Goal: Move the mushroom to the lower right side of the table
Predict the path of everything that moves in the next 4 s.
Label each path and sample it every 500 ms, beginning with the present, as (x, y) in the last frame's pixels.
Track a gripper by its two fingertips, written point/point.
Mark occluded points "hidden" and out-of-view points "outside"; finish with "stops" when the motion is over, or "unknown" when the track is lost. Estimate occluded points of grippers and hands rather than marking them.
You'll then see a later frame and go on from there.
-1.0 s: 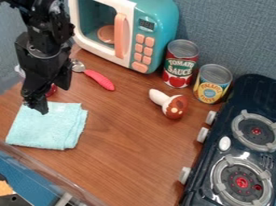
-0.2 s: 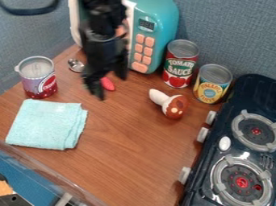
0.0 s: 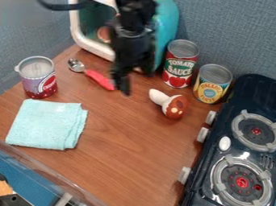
toy mushroom with brown cap and white stem: (169, 104) (169, 104) (169, 104) (164, 106) (157, 107) (140, 113) (124, 135) (118, 161) (116, 168)
black robot gripper: (127, 95)/(149, 76) (164, 101)/(184, 85) (168, 114)/(188, 99) (162, 120)/(182, 104) (157, 120)/(174, 105) (139, 126)/(158, 111) (122, 151)/(145, 135) (113, 178)/(139, 162) (109, 185)/(136, 170)

